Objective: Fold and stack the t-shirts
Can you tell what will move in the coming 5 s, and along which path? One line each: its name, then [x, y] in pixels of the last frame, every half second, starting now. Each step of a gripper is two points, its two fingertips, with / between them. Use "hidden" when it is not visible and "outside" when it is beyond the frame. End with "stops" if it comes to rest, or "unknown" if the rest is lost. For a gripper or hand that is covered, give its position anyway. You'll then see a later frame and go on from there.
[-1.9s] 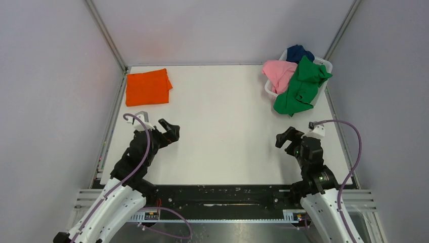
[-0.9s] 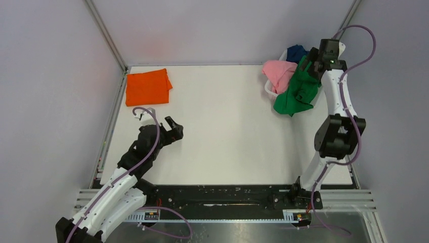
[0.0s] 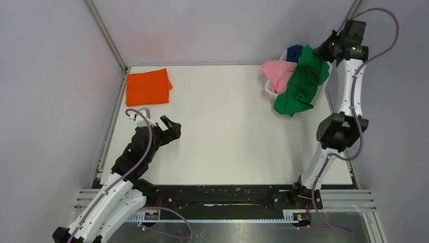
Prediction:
green t-shirt: [302, 83] [253, 100] [227, 126] [225, 143] [226, 143] [230, 142] [229, 142] [212, 128] [213, 127] stops
robot's left gripper: [162, 131]/[179, 124] [163, 135]/[178, 128] [159, 143]/[175, 134] [169, 150]/[185, 141] [177, 150]/[190, 144] [188, 141]/[188, 141] [185, 135]/[185, 135] [166, 112]/[167, 112] [118, 106]/[119, 106] [159, 79]/[169, 74] [172, 102]/[190, 95]
robot's right gripper: [314, 52]/[314, 52] [274, 27]/[274, 27] [253, 78]/[253, 78] [281, 123]/[301, 130] [261, 123]/[277, 126] [258, 125]/[262, 126] [264, 126]/[264, 126] [285, 106]/[285, 106] [325, 110]/[325, 110] [283, 120]/[288, 121] [276, 118]/[294, 126]

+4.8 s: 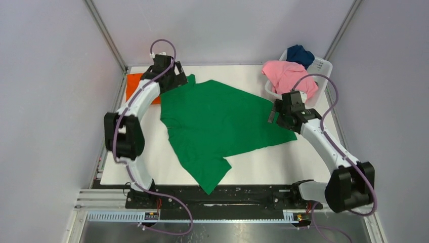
green t-shirt: [216, 126] [216, 125] [216, 125] [216, 124] [215, 122] [215, 120] [214, 119] [214, 119] [214, 114] [205, 120] [209, 138]
robot's left gripper: [169, 89]/[186, 82] [195, 156]/[213, 159] [203, 185]/[219, 193] [212, 189]/[213, 189] [181, 154]/[182, 154] [169, 151]/[169, 151] [170, 150]/[170, 149] [169, 149]/[169, 148] [159, 131]/[159, 131] [107, 83]/[107, 83] [61, 68]/[62, 69]
robot's right gripper: [271, 120]/[290, 127] [283, 126]/[299, 136] [282, 126]/[299, 136] [283, 126]/[300, 136] [285, 135]/[300, 146] [278, 146]/[292, 156] [272, 147]/[282, 153] [275, 145]/[281, 148] [282, 134]/[282, 134] [314, 104]/[314, 104] [342, 122]/[342, 122]

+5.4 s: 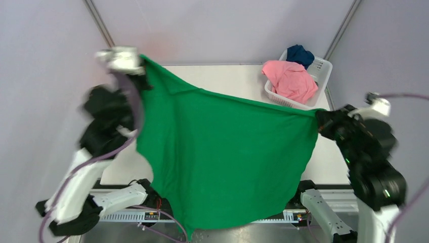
robot's left gripper: [144, 55]/[145, 55] [179, 91]/[179, 91] [181, 78]/[189, 80] [181, 97]/[199, 96] [194, 108]/[209, 102] [211, 90]/[223, 81] [198, 91]/[213, 83] [198, 103]/[211, 95] [214, 84]/[226, 74] [188, 109]/[203, 101] [175, 135]/[192, 127]
robot's right gripper: [318, 110]/[318, 110] [282, 112]/[282, 112] [275, 98]/[283, 101] [266, 106]/[284, 112] [261, 120]/[278, 126] [261, 121]/[278, 126] [263, 123]/[280, 128] [263, 125]/[281, 130] [266, 125]/[284, 130] [263, 130]/[280, 135] [255, 134]/[271, 140]

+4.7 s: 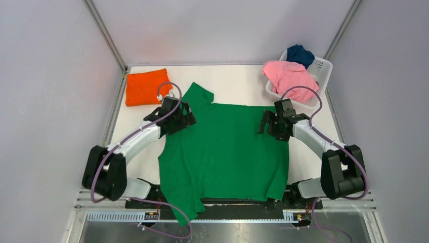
green t-shirt: [224, 152] [224, 147] [221, 137] [219, 135] [219, 135] [219, 136] [220, 135] [221, 134] [221, 133] [224, 129] [233, 123]
white laundry basket: [298, 81] [298, 81] [300, 80] [305, 79] [317, 80] [320, 81] stops
pink t-shirt: [291, 80] [291, 80] [293, 79] [297, 78] [310, 81] [313, 82] stops
robot's left gripper: [179, 129]/[196, 121] [177, 124]/[193, 117] [177, 112]/[192, 104] [174, 112]/[188, 103] [168, 119]/[183, 110] [170, 115]/[185, 105] [189, 120]/[204, 112] [193, 111]/[208, 103] [193, 111]/[207, 103] [193, 111]/[207, 102] [194, 108]/[208, 99]
robot's right gripper: [258, 133]/[275, 138] [252, 128]/[268, 134] [245, 110]/[260, 116] [243, 104]/[258, 108] [269, 106]/[283, 114] [262, 118]/[278, 124] [259, 117]/[275, 122] [254, 102]/[268, 102] [266, 120]/[274, 112] [272, 109]/[284, 100] [280, 93]/[292, 81]

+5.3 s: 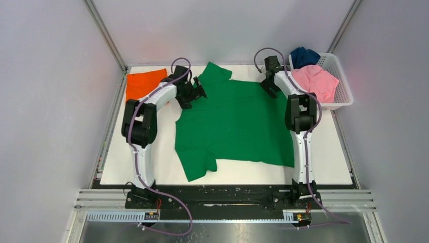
green t-shirt: [237, 121] [237, 121] [237, 121] [237, 121] [236, 122] [234, 122] [233, 123] [233, 124] [234, 127] [235, 131] [237, 127]
robot's left gripper: [192, 106]/[206, 97] [179, 128]/[197, 120] [181, 171]/[198, 169] [195, 173]/[196, 172] [179, 164]/[179, 164] [171, 164]/[171, 164] [172, 162]/[172, 162] [174, 160]/[175, 160] [172, 162]/[173, 162] [176, 171]/[176, 171] [197, 138]/[198, 138]
robot's right gripper: [277, 96]/[290, 85] [265, 93]/[282, 84] [270, 127]/[289, 129] [277, 131]/[297, 136] [280, 140]/[299, 148] [277, 161]/[293, 173] [278, 166]/[291, 180] [279, 158]/[289, 168] [281, 163]/[281, 163] [283, 171]/[283, 171] [279, 163]/[279, 163]

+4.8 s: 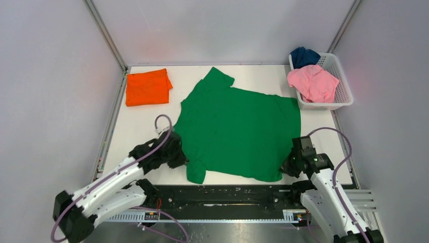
green t-shirt: [237, 131] [237, 122] [238, 118] [238, 116] [238, 116] [237, 117] [230, 132] [222, 142] stops
robot's left gripper: [188, 161]/[188, 161] [199, 117]/[199, 117] [195, 103]/[195, 102] [193, 95]/[202, 91] [188, 107]/[203, 98] [193, 121]/[207, 113] [179, 152]/[194, 143] [164, 156]/[180, 146] [162, 142]/[177, 131] [174, 98]/[190, 90] [181, 92]/[196, 86]
robot's right gripper: [280, 170]/[280, 170] [280, 152]/[280, 153] [285, 144]/[286, 144] [286, 132]/[293, 139] [286, 123]/[300, 136] [261, 136]/[276, 145] [259, 151]/[274, 159] [253, 164]/[269, 171] [250, 161]/[266, 167] [249, 145]/[265, 150] [249, 145]/[265, 151]

